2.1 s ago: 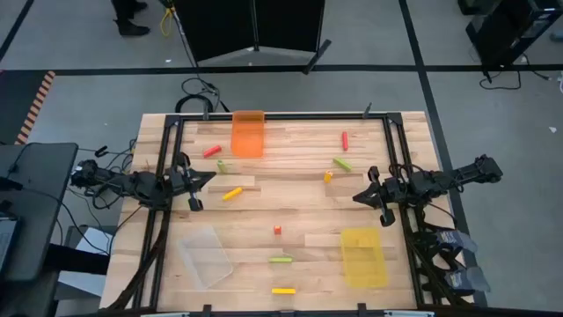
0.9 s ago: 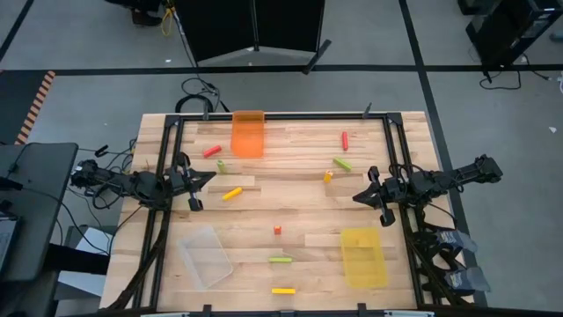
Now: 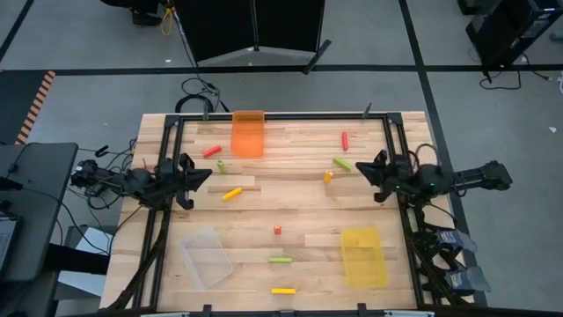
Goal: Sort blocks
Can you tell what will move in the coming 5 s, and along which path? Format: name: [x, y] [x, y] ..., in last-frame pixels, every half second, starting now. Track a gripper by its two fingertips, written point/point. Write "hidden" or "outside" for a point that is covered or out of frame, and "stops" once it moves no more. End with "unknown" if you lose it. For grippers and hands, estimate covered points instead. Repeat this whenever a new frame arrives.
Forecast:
yellow cylinder block: [328, 177] [328, 177] [328, 177] [328, 177] [328, 177] [328, 177] [327, 179] [336, 198] [347, 222] [358, 245] [361, 250]
robot's left gripper: [212, 171]/[212, 172] [220, 176]/[220, 177] [224, 178]/[225, 179] [225, 179]/[225, 179] [225, 179]/[225, 179] [225, 179]/[225, 179] [225, 179]/[225, 179] [225, 179]/[225, 179] [225, 179]/[225, 179] [219, 164]/[220, 165] [214, 160]/[220, 165]
robot's right gripper: [354, 165]/[354, 164] [340, 166]/[340, 165] [327, 174]/[330, 168] [324, 179]/[332, 165] [323, 179]/[331, 167] [324, 178]/[328, 170] [322, 176]/[324, 173] [341, 231]/[340, 228] [358, 247]/[356, 242] [355, 248]/[350, 237] [338, 211]/[337, 199]

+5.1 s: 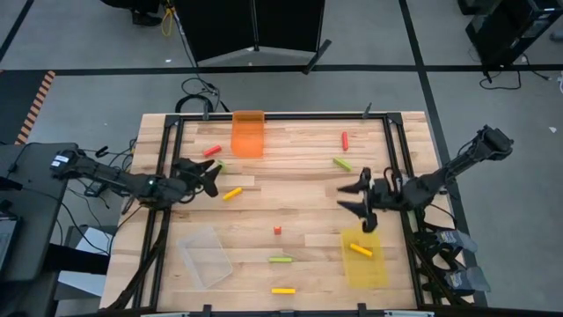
green block: [222, 166] [222, 166] [222, 166] [222, 166] [222, 166] [222, 166] [222, 166] [222, 166] [222, 166] [228, 168] [230, 188]
robot's left gripper: [215, 161]/[222, 166] [217, 161]/[225, 165] [217, 160]/[225, 165] [217, 160]/[225, 165] [215, 159]/[223, 163] [213, 156]/[225, 164] [215, 159]/[227, 166] [217, 161]/[229, 169] [219, 162]/[227, 167] [226, 162]/[230, 165] [244, 181]/[246, 186]
robot's right gripper: [336, 200]/[336, 188] [323, 187]/[326, 176] [317, 188]/[319, 177] [315, 188]/[317, 177] [315, 187]/[317, 176] stops

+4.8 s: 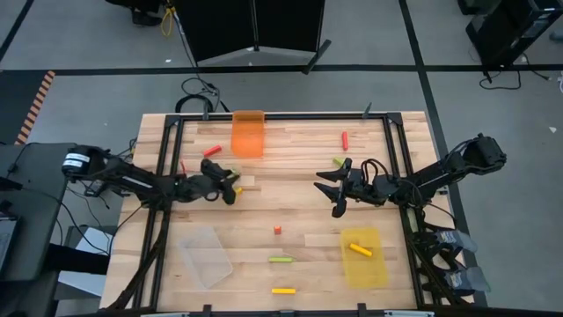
green block: [234, 173] [224, 210] [214, 241] [209, 251] stops
red block: [277, 230] [277, 230] [277, 230] [277, 230] [277, 230] [277, 230] [277, 230] [277, 229] [276, 226] [257, 188] [257, 120]
robot's left gripper: [237, 172]/[240, 176] [237, 215]/[237, 221] [213, 244]/[214, 250] [205, 250]/[209, 260] [222, 232]/[226, 247] [229, 198]/[236, 210] [228, 196]/[235, 208] [227, 195]/[235, 206] [227, 194]/[235, 205] [226, 192]/[234, 203] [225, 186]/[234, 196]
robot's right gripper: [314, 183]/[316, 174] [314, 183]/[316, 174] [314, 183]/[316, 174] [314, 184]/[316, 174] [294, 210]/[294, 197] [282, 232]/[280, 217] [278, 237]/[277, 222] [276, 234]/[276, 223] [276, 230]/[275, 226] [255, 189]/[256, 185] [254, 121]/[255, 118]

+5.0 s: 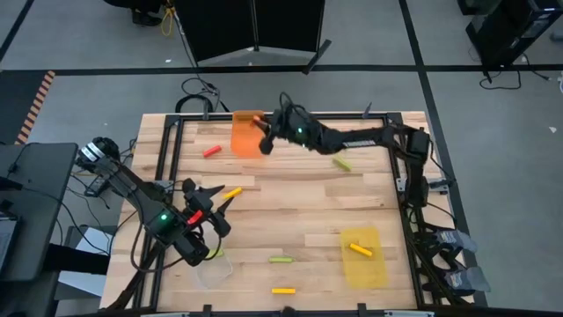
red block: [257, 120] [249, 120] [251, 135] stops
yellow block: [232, 194] [232, 194] [232, 194] hidden hidden hidden hidden hidden [309, 202] [343, 226] [349, 241]
robot's left gripper: [225, 186]/[234, 196] [226, 185]/[235, 195] [230, 182]/[239, 191] [236, 171]/[244, 180] [238, 175]/[246, 185] [234, 183]/[241, 194] [232, 190]/[237, 197] [259, 190]/[261, 193] [316, 202]/[317, 205] [354, 223]/[355, 227] [357, 231]/[357, 237]
robot's right gripper: [254, 121]/[255, 118] [243, 121]/[247, 116] [263, 118]/[267, 110] [303, 157]/[306, 148] [307, 182]/[310, 167] [307, 187]/[310, 171] [308, 194]/[310, 178] [315, 200]/[315, 182] [343, 203]/[340, 182] stops

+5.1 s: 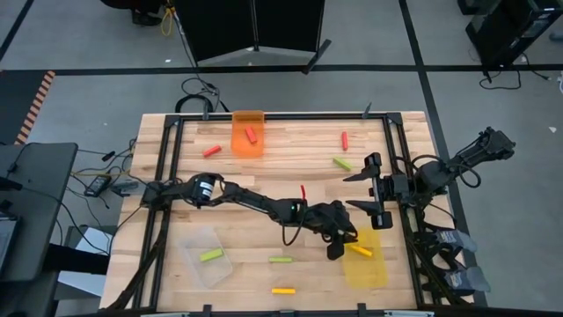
green block: [342, 164] [342, 164] [342, 164] [342, 164] [342, 164] [342, 164] [311, 181] [280, 199] [241, 232] [218, 260] [209, 271]
robot's left gripper: [356, 231]/[357, 240] [357, 232]/[357, 240] [300, 192]/[301, 195] [260, 174]/[262, 177] [246, 167]/[247, 170] [245, 169]/[246, 172] [245, 168]/[246, 171] [241, 157]/[243, 159] [239, 149]/[241, 151] [234, 145]/[236, 146] [231, 144]/[234, 145]
robot's right gripper: [346, 202]/[344, 181] [341, 193]/[341, 174] [332, 164]/[339, 150] [336, 162]/[345, 153] [339, 165]/[347, 156] [339, 169]/[346, 160] [333, 169]/[335, 166] [285, 193]/[286, 190] [240, 236]/[240, 232] [214, 268]/[213, 264] [212, 265]/[208, 246]

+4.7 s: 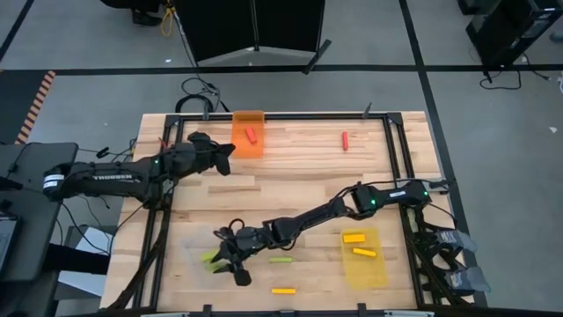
red block: hidden hidden [212, 151] [212, 151] [212, 151] hidden hidden [221, 133] [244, 132] [244, 137] [244, 140]
robot's left gripper: [233, 144]/[235, 146] [226, 144]/[228, 145] [221, 143]/[227, 147] [216, 144]/[222, 149] [207, 145]/[214, 151] [206, 150]/[213, 157] [208, 156]/[210, 158] [219, 137]/[221, 139] [245, 136]/[247, 138] [249, 134]/[259, 142] [270, 156]/[275, 168]
robot's right gripper: [213, 273]/[211, 264] [219, 247]/[217, 229] [274, 205]/[276, 191] [312, 192]/[316, 179] [315, 192]/[319, 179] [315, 191]/[319, 179] [315, 190]/[319, 177] [316, 186]/[320, 174] [315, 183]/[320, 171] [315, 184]/[320, 173] [309, 193]/[312, 181]

